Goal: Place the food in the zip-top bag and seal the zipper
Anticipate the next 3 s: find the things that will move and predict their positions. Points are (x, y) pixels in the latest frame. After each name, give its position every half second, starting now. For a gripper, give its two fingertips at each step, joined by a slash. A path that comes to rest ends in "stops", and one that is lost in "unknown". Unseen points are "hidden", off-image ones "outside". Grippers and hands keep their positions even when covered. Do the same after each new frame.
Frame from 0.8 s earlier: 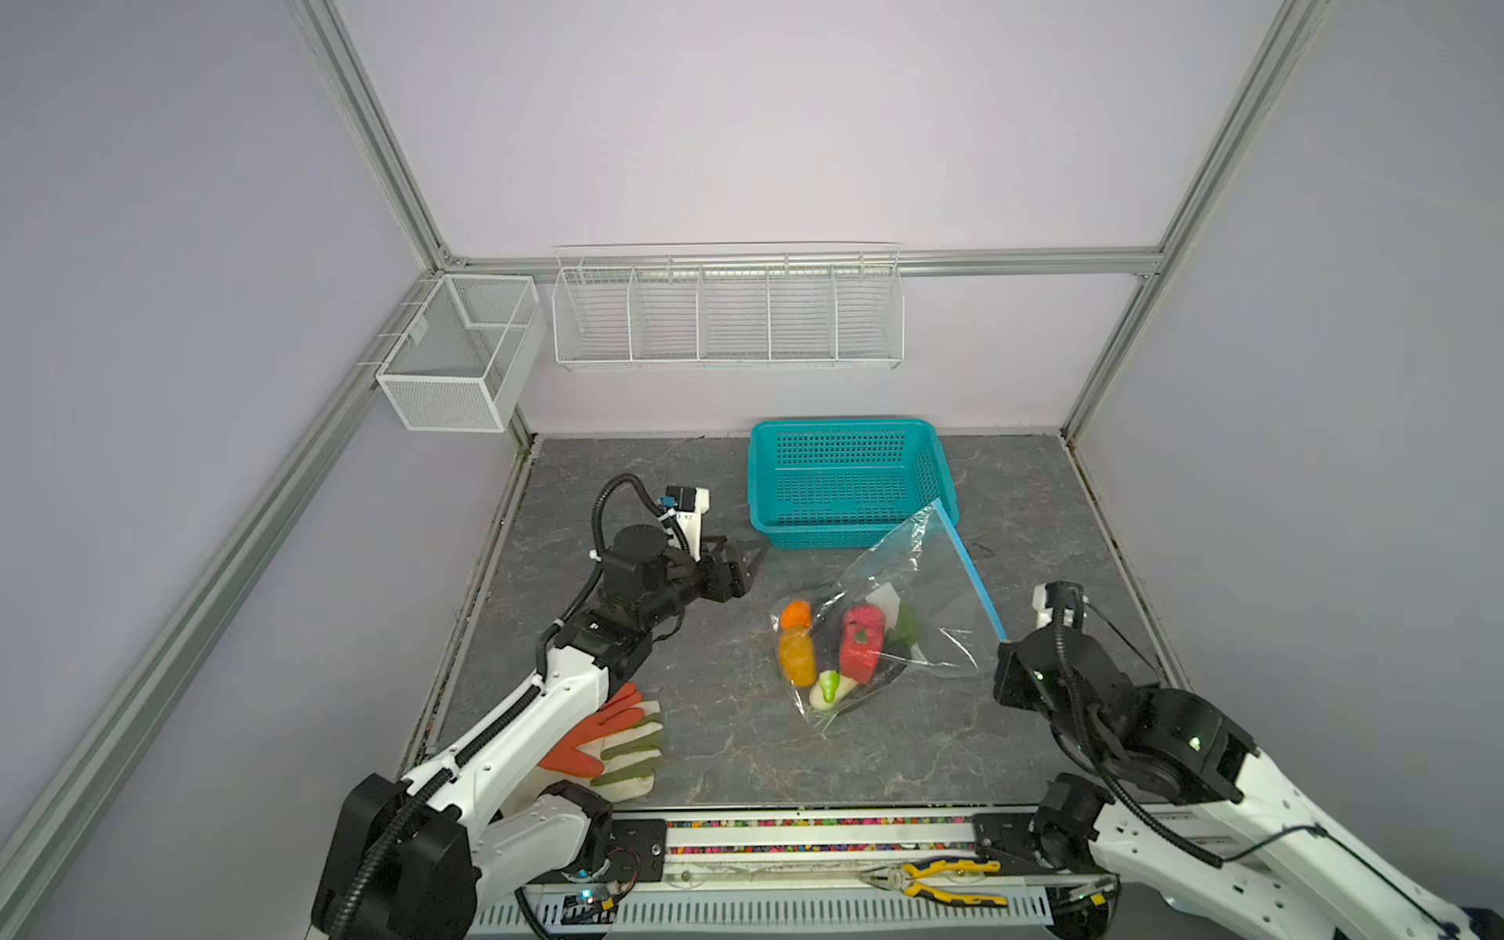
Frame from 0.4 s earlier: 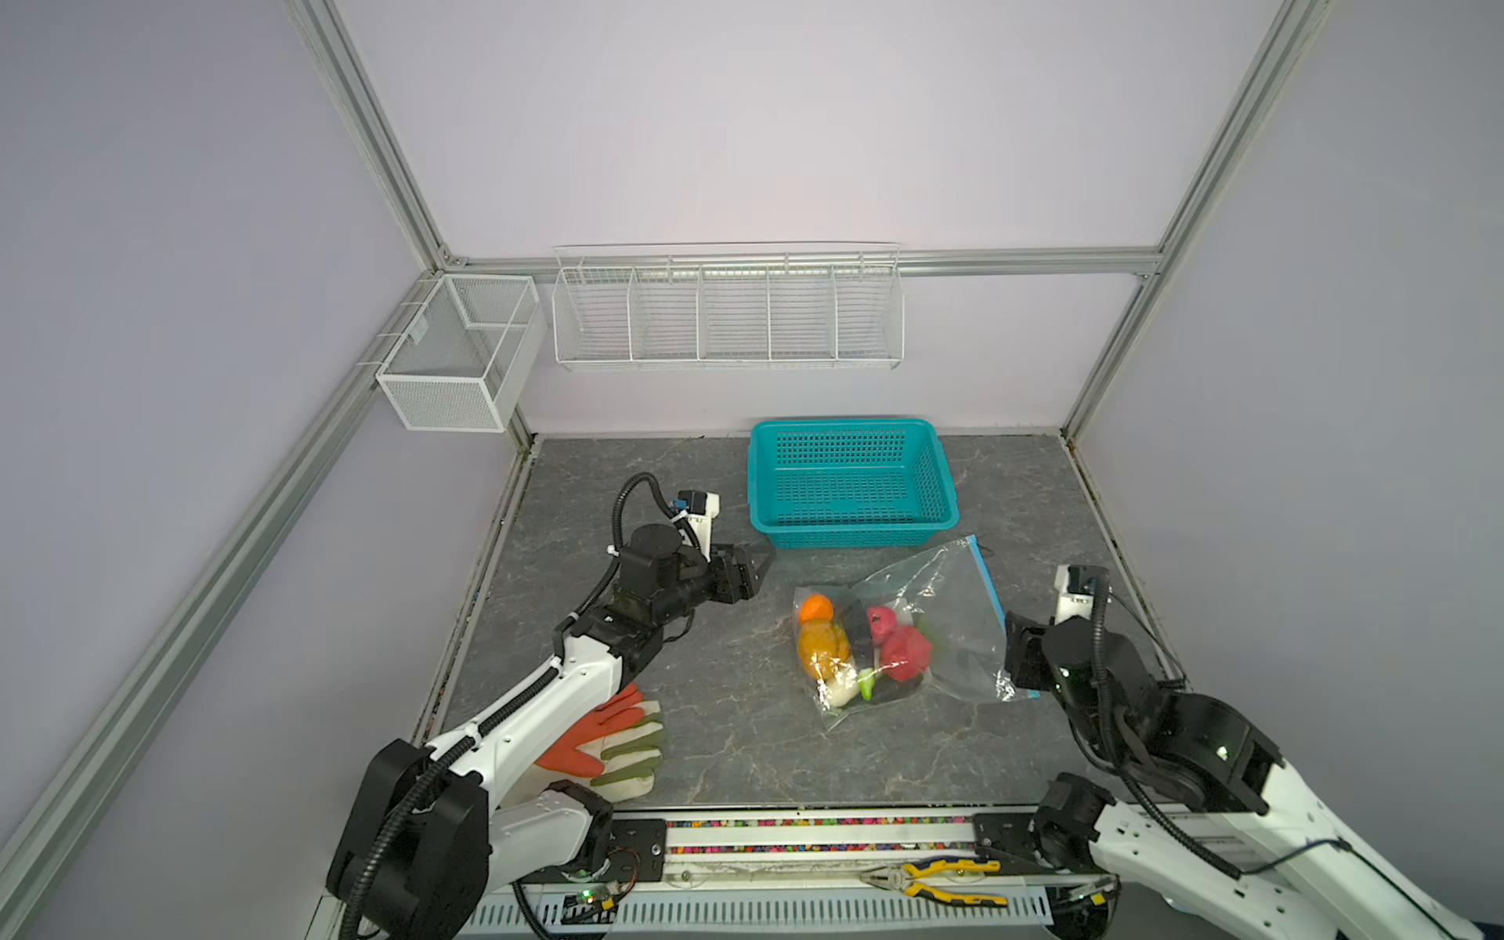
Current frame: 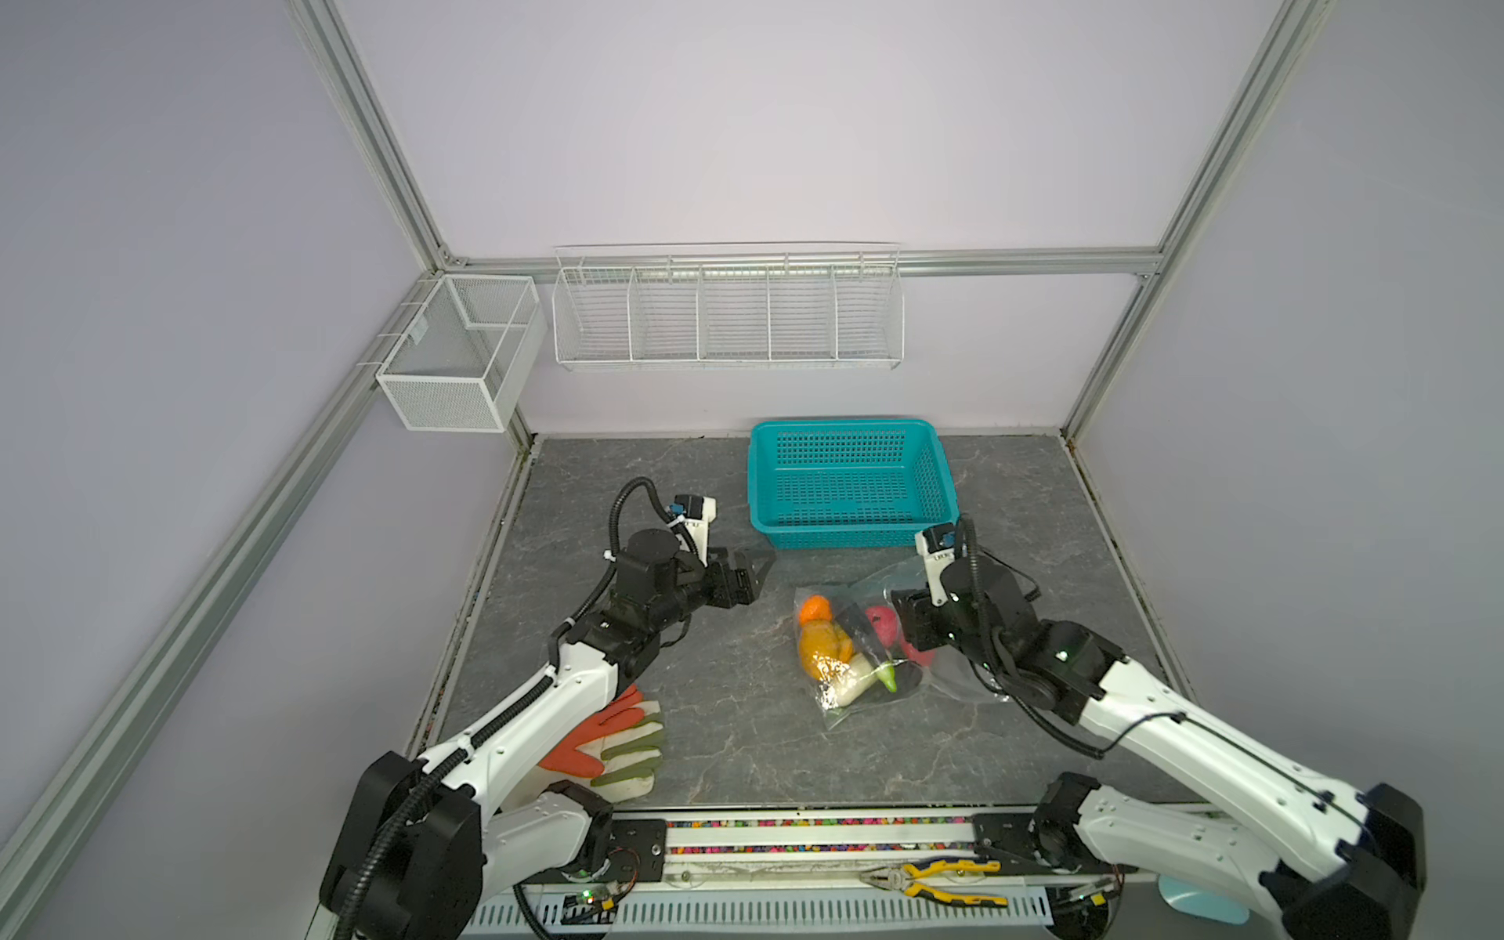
robot's left gripper: (728, 552)/(770, 556) (704, 555)/(747, 556) (581, 558)/(635, 545) (569, 568)/(619, 564) (578, 570)/(630, 564) (567, 561)/(623, 550) (567, 561)/(623, 550)
robot's right gripper: (893, 595)/(926, 587) (901, 588)/(935, 590) (963, 552)/(1016, 552) (984, 544)/(1040, 545) (985, 557)/(1039, 560) (994, 554)/(1047, 561) (983, 554)/(1035, 557)

